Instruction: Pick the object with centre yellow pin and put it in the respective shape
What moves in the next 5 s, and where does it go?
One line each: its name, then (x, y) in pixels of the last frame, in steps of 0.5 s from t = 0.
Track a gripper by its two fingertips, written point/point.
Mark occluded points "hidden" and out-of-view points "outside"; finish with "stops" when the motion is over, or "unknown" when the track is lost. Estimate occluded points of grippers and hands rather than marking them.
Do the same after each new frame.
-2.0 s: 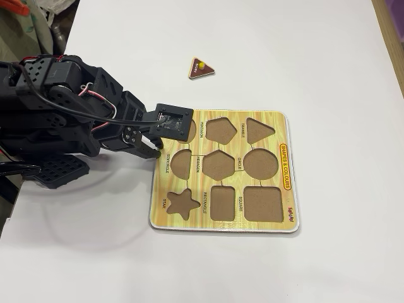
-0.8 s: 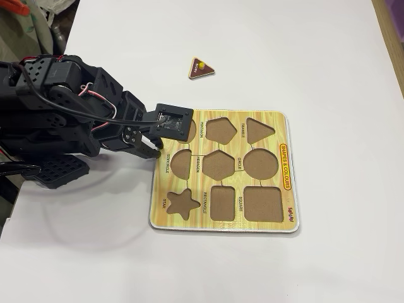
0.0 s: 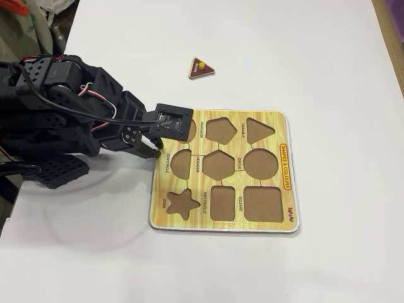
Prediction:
gripper: (159, 152)/(157, 157) (159, 151)/(158, 156) (157, 143)/(155, 147) (185, 135)/(184, 140) (190, 111)/(189, 115) (194, 76)/(194, 80) (197, 59)/(198, 63) (204, 59)/(205, 62) (204, 61)/(205, 65) (205, 53)/(206, 57) (208, 55)/(208, 59)

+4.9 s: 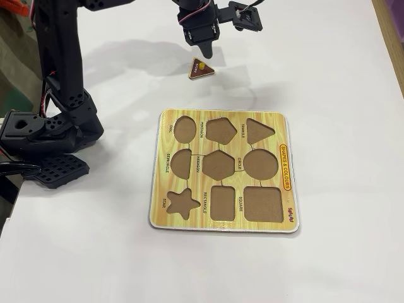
gripper: (207, 55)/(208, 58) (211, 58)/(211, 61) (205, 67)/(205, 71) (198, 61)/(199, 65) (199, 62)/(201, 77) (205, 65)/(207, 80) (201, 69)/(203, 83) (198, 67)/(200, 82) (196, 70)/(198, 85) (195, 70)/(196, 75) (197, 71)/(198, 74)

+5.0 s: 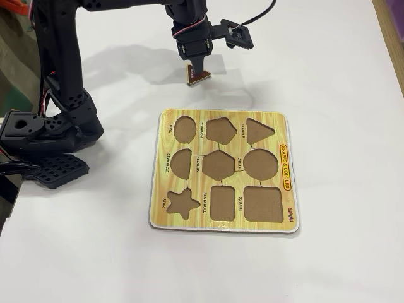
brown triangle piece with yellow pin: (197, 74) (200, 76) (216, 95) (231, 114) (240, 125) (247, 134) (253, 135) (258, 126) (258, 127) (264, 127) (263, 130)
gripper: (197, 71)/(198, 74) (199, 73)/(200, 77) (221, 86)/(221, 90) (232, 110)/(233, 114) (242, 113)/(244, 117) (250, 127)/(251, 131) (257, 132)/(259, 136) (255, 119)/(256, 123) (255, 119)/(256, 123) (263, 121)/(264, 125) (259, 125)/(261, 129)

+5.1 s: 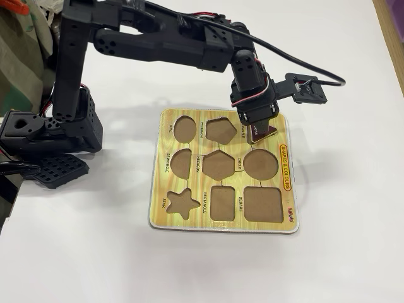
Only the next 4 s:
gripper: (259, 125)/(261, 129) (256, 127)/(257, 131) (245, 133)/(249, 150) (244, 108)/(247, 126) (223, 88)/(225, 107) (199, 104)/(198, 126) (168, 148)/(163, 166) (162, 150)/(157, 168) (162, 150)/(157, 168)

